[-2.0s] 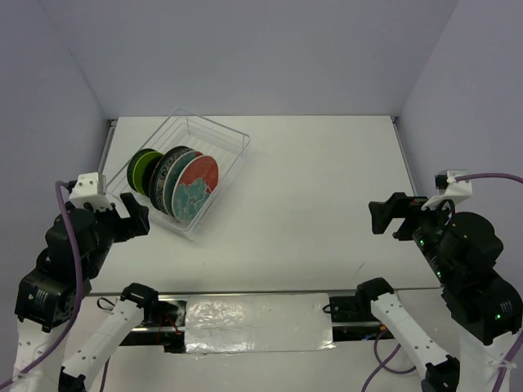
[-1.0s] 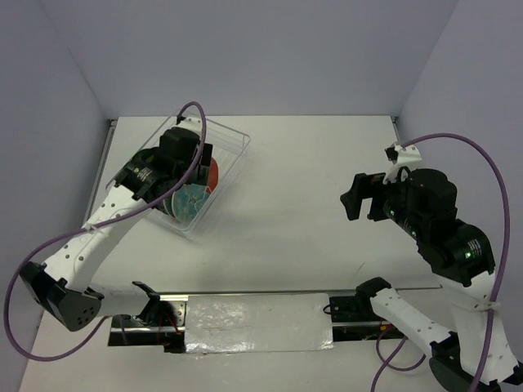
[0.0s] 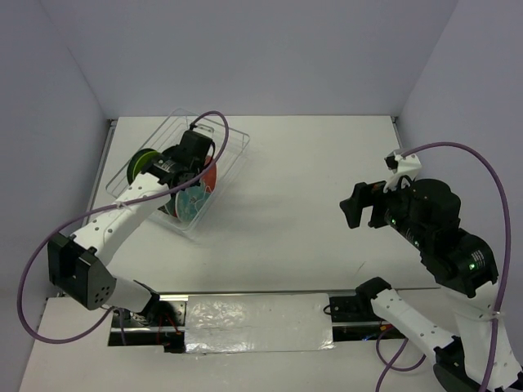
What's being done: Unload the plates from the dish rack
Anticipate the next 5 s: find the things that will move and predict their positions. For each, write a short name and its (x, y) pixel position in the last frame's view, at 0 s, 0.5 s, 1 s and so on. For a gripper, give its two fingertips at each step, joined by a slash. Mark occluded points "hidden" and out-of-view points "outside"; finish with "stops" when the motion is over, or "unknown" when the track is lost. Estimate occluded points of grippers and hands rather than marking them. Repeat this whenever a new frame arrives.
red and teal flower plate: (195, 189) (190, 173) (229, 180) (266, 182) (300, 176) (318, 168) (318, 159) (320, 154) stops
robot's left gripper: (183, 173)/(187, 175) (176, 161)/(179, 162) (199, 166)/(202, 166) (229, 169)/(231, 169) (202, 143)/(226, 145) (166, 155)/(198, 156) (158, 169)/(191, 171) (159, 170)/(192, 172) (165, 162)/(188, 166) (168, 167)/(183, 171) (176, 170)/(176, 170)
robot's right gripper: (341, 201)/(372, 193) (341, 199)/(373, 192) (300, 175)/(323, 168) (288, 178)/(300, 172) (315, 174)/(316, 175) (333, 178)/(334, 180) (330, 147)/(343, 166) (342, 165)/(363, 182) (304, 176)/(330, 181) (301, 185)/(326, 189) (299, 184)/(324, 188)

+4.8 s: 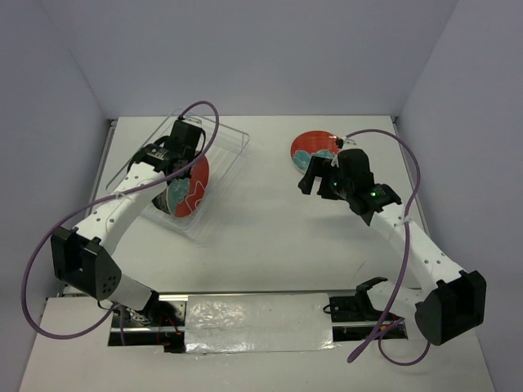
red and teal flower plate: (188, 184) (186, 169) (210, 166) (255, 175) (284, 168) (324, 153) (320, 150) stops
robot's left gripper: (174, 169)/(176, 170) (174, 170)/(174, 170) (181, 150)/(181, 150) (222, 168)/(222, 168) (185, 144)/(213, 143) (158, 160)/(190, 161) (159, 175)/(191, 177) (155, 177)/(188, 178) (156, 177)/(188, 178) (148, 164)/(177, 164) (161, 160)/(179, 161)
robot's right gripper: (300, 184)/(325, 188) (300, 183)/(325, 187) (282, 177)/(301, 175) (286, 175)/(289, 173) (314, 170)/(314, 170) (342, 167)/(342, 168) (335, 159)/(338, 166) (325, 158)/(339, 169) (328, 162)/(346, 175) (324, 164)/(346, 175) (304, 182)/(327, 187)

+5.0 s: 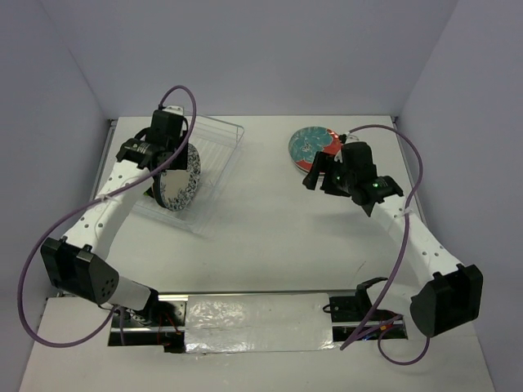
white plate with blue floral rim: (179, 176) (179, 176) (179, 176) (179, 176) (178, 174) (205, 154) (233, 169) (277, 167) (317, 148) (319, 140) (319, 146)
robot's left gripper: (160, 160)/(179, 161) (164, 160)/(171, 161) (162, 162)/(171, 163) (164, 165)/(169, 166) (163, 163)/(167, 163) (172, 142)/(175, 142) (209, 168)/(210, 168) (201, 159)/(223, 157) (157, 167)/(188, 167) (158, 196)/(188, 197) (156, 195)/(186, 195)
robot's right gripper: (304, 181)/(327, 186) (302, 184)/(325, 187) (308, 180)/(331, 184) (309, 179)/(332, 183) (310, 178)/(333, 183) (294, 173)/(314, 174) (279, 179)/(292, 175) (289, 181)/(289, 181) (344, 165)/(344, 165) (338, 155)/(338, 155) (336, 159)/(337, 162)

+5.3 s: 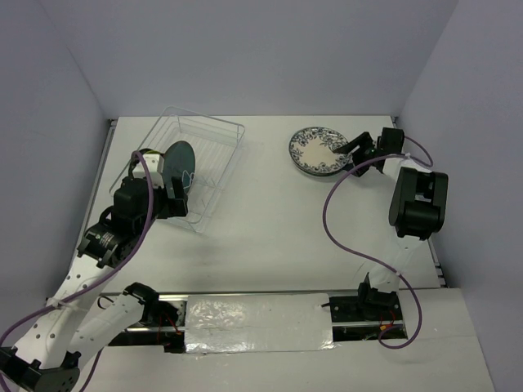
dark teal plate: (174, 175) (174, 175) (174, 175) (174, 175) (174, 175) (174, 175) (172, 173) (169, 171) (195, 163) (239, 182) (268, 172)
robot's left gripper: (156, 195)/(186, 195) (157, 195)/(187, 196) (157, 195)/(187, 196) (158, 196)/(188, 197) (147, 181)/(179, 180) (146, 162)/(168, 164) (158, 163)/(161, 163) (155, 160)/(158, 161) (165, 158)/(168, 158) (207, 176)/(209, 176) (195, 157)/(215, 155)
robot's right gripper: (335, 151)/(342, 166) (333, 155)/(346, 173) (328, 148)/(339, 167) (327, 151)/(341, 170) (327, 153)/(348, 168) (304, 186)/(330, 191) (308, 186)/(332, 188) (313, 183)/(337, 186) (284, 184)/(302, 180) (274, 183)/(284, 181) (292, 179)/(292, 179)

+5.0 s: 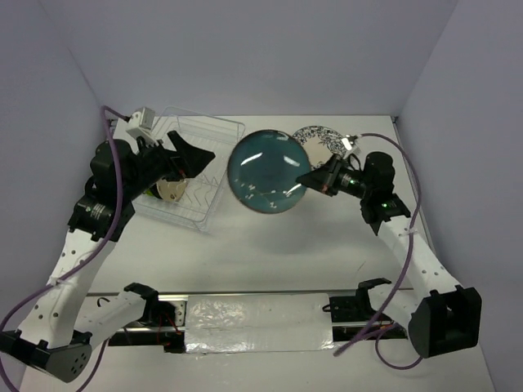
dark teal plate: (269, 171) (330, 149) (322, 144) stops
small cream plate: (172, 179) (172, 179) (172, 179) (172, 179) (172, 179) (172, 179) (172, 179) (172, 179) (172, 176) (176, 165) (215, 161)
robot's left gripper: (191, 155)/(213, 153) (154, 179)/(184, 177) (159, 188)/(188, 187) (160, 189)/(188, 189) (153, 189)/(183, 187) (158, 167)/(183, 167) (154, 170)/(173, 171) (155, 171)/(171, 173) (160, 173)/(161, 173) (154, 162)/(154, 162) (203, 173)/(203, 173)
robot's right gripper: (299, 177)/(299, 177) (345, 163)/(345, 163) (336, 157)/(336, 158) (330, 143)/(340, 162) (328, 158)/(345, 175) (306, 173)/(328, 179) (300, 204)/(320, 209) (294, 205)/(315, 208) (288, 208)/(309, 209) (286, 207)/(308, 208) (267, 196)/(281, 189)

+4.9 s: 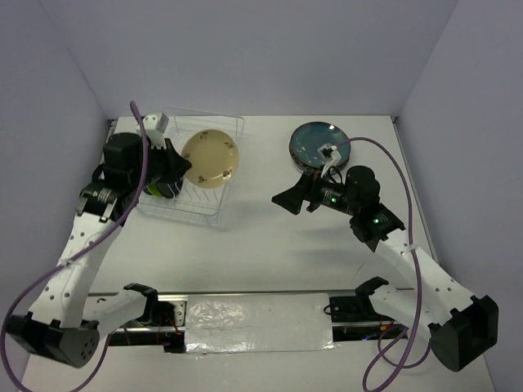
small cream plate: (210, 158) (237, 173) (268, 181) (278, 202) (280, 210) stops
small black plate: (168, 176) (168, 176) (168, 176) (168, 176) (168, 176) (168, 176) (168, 176) (167, 175) (167, 168) (198, 153) (239, 175)
robot's left gripper: (190, 164)/(190, 164) (222, 182)/(222, 182) (185, 176)/(209, 173) (140, 169)/(171, 163) (141, 170)/(165, 167) (149, 167)/(165, 167) (154, 169)/(156, 169) (152, 173)/(158, 173) (149, 166)/(149, 166) (180, 159)/(180, 159) (221, 186)/(221, 186)
robot's right gripper: (273, 197)/(287, 191) (258, 191)/(261, 190) (279, 189)/(279, 189) (291, 220)/(292, 221) (304, 199)/(322, 208) (307, 200)/(327, 205) (304, 204)/(324, 208) (305, 203)/(324, 207) (305, 204)/(325, 209) (287, 197)/(303, 193) (261, 195)/(277, 189)

